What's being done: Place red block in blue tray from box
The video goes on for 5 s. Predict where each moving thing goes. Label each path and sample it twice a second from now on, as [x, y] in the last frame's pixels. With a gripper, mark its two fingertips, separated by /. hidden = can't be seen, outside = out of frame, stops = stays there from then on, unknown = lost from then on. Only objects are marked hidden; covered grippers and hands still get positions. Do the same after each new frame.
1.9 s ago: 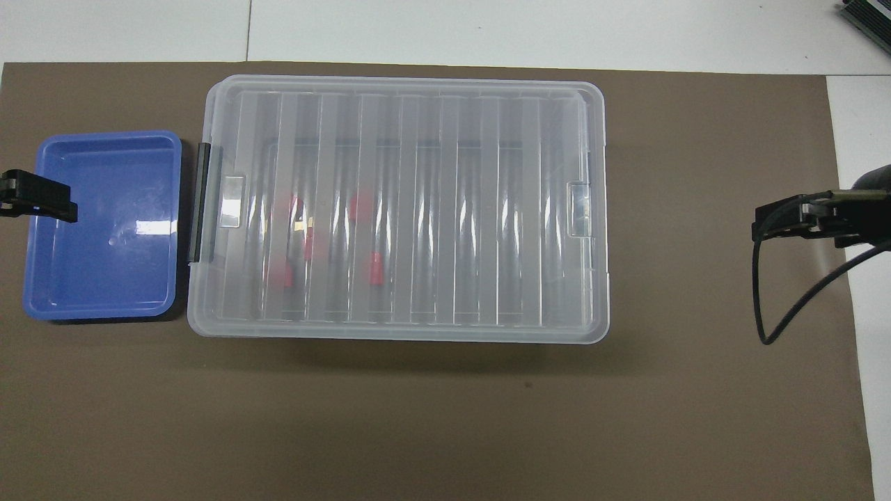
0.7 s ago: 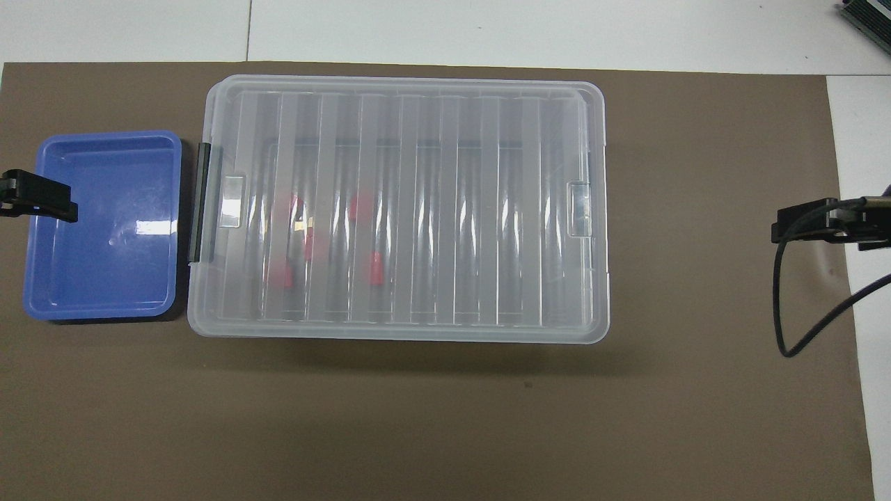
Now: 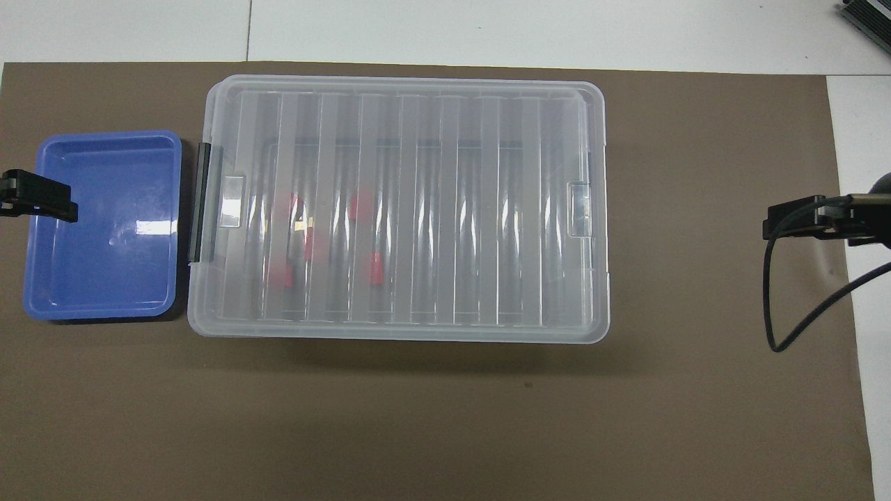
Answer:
clear plastic lid: [401, 207] [401, 207] [401, 207] [401, 207] [401, 207] [401, 207] [401, 207] [403, 207] [405, 207] [442, 207] [485, 209]
robot's left gripper: [66, 212]/outside [66, 212]/outside [66, 212]/outside [66, 212]/outside [66, 212]/outside [66, 212]/outside [68, 212]/outside [80, 201]/outside [112, 191]/[31, 193] [135, 183]/[55, 182] [158, 173]/[80, 173]
robot's right gripper: [848, 237]/[768, 231] [846, 237]/[767, 231] [806, 220]/[732, 214] [687, 203]/[662, 201] [636, 197]/[621, 196] [620, 201]/[597, 200] [628, 204]/[577, 203] [638, 209]/[579, 207] [658, 207]/[599, 207] [687, 198]/[629, 207] [726, 191]/[670, 208]

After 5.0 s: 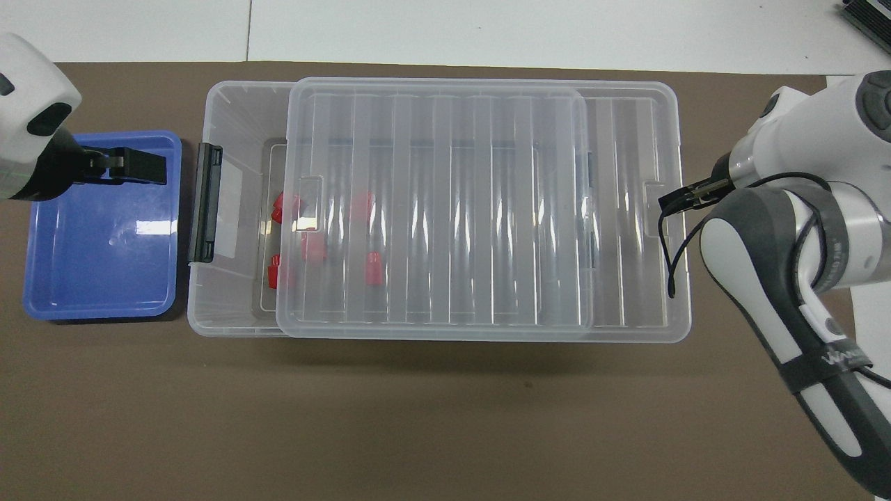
clear plastic lid: [483, 209] [525, 209] [539, 209] [547, 210] stops
robot's left gripper: [158, 173]/[80, 173] [134, 190]/[56, 193] [207, 200]/[131, 206] [296, 189]/[235, 197] [325, 204]/[272, 215] [323, 231]/[274, 244] [337, 241]/[289, 254] [343, 244]/[297, 257] [338, 245]/[304, 254] [329, 247]/[311, 250] [316, 233]/[296, 237]
robot's right gripper: [724, 191]/[668, 208] [761, 188]/[708, 210] [775, 189]/[722, 211] [787, 189]/[735, 213] [788, 189]/[736, 213] [801, 207]/[741, 222] [817, 216]/[749, 218] [819, 209]/[742, 206] stops

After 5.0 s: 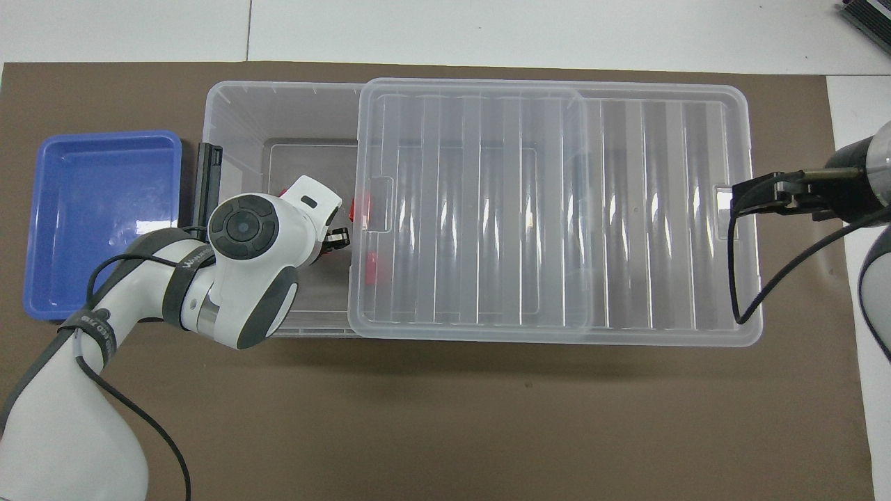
red block: [315, 241] [239, 219] [138, 206] [119, 207] [116, 212] [136, 221] stops
robot's left gripper: [317, 234]/[298, 238] [259, 225]/[235, 226] [122, 217]/[98, 214] [101, 211]/[79, 208] [118, 219]/[98, 218] [145, 230]/[127, 230] [149, 230]/[123, 230] [149, 214]/[108, 212] [113, 190]/[53, 187] [138, 218]/[69, 211] [168, 225]/[99, 214]
robot's right gripper: [817, 212]/[740, 208] [817, 212]/[740, 208] [817, 212]/[740, 208] [817, 212]/[740, 208] [817, 212]/[740, 208] [817, 212]/[740, 208] [827, 212]/[750, 207] [828, 212]/[750, 207] [825, 214]/[749, 209] [805, 202]/[783, 199] [802, 186]/[801, 186]

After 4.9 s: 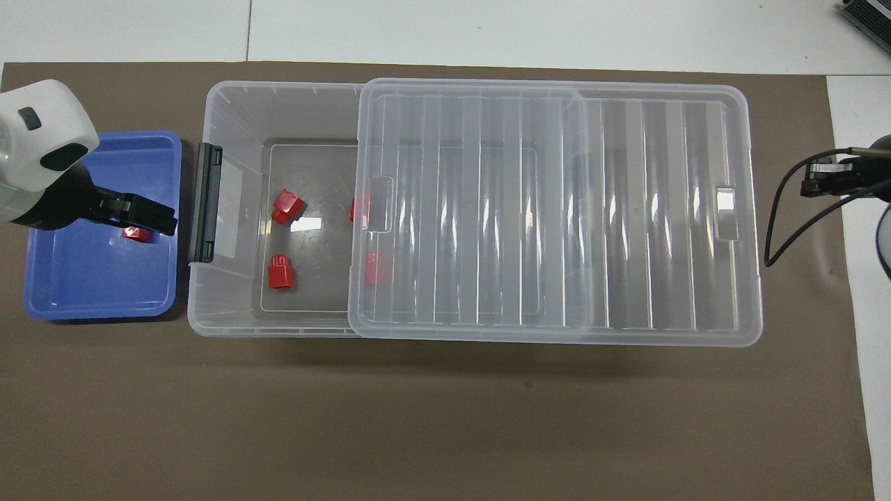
clear plastic lid: [554, 210] [554, 210] [554, 210] [532, 210] [497, 209] [461, 208] [434, 207] [419, 207] [408, 207] stops
robot's left gripper: [166, 224]/[98, 214] [157, 223]/[86, 213] [133, 223]/[59, 215] [102, 222]/[22, 213] stops
robot's right gripper: [807, 189]/[806, 188] [782, 181]/[782, 181] [772, 181]/[771, 181] [756, 182]/[756, 182] [712, 185]/[711, 185] [655, 191]/[655, 191] [633, 196]/[633, 196] [620, 199]/[619, 199] [613, 201]/[613, 201] [647, 206]/[646, 206] [736, 207]/[712, 208]

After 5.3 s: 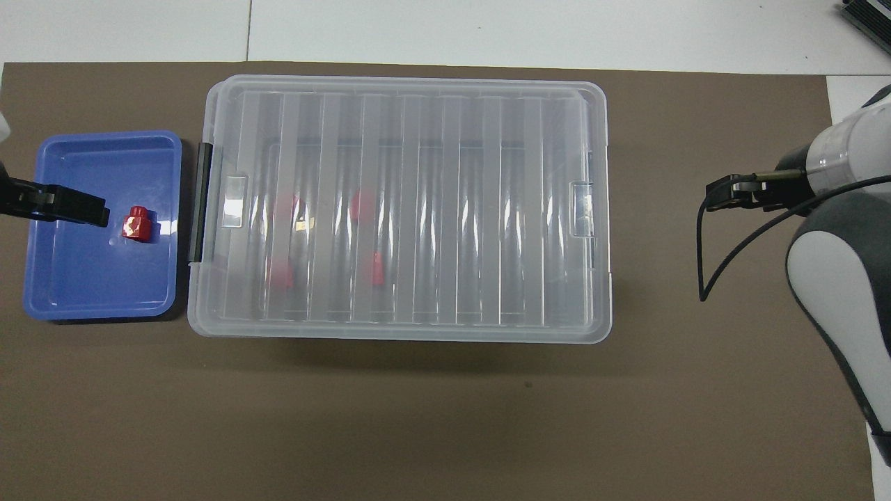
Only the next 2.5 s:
robot's right gripper: [762, 204]/[712, 204] [803, 201]/[731, 200] [852, 230]/[775, 225] [846, 237]/[768, 234] [839, 239]/[762, 235] [832, 239]/[755, 235]

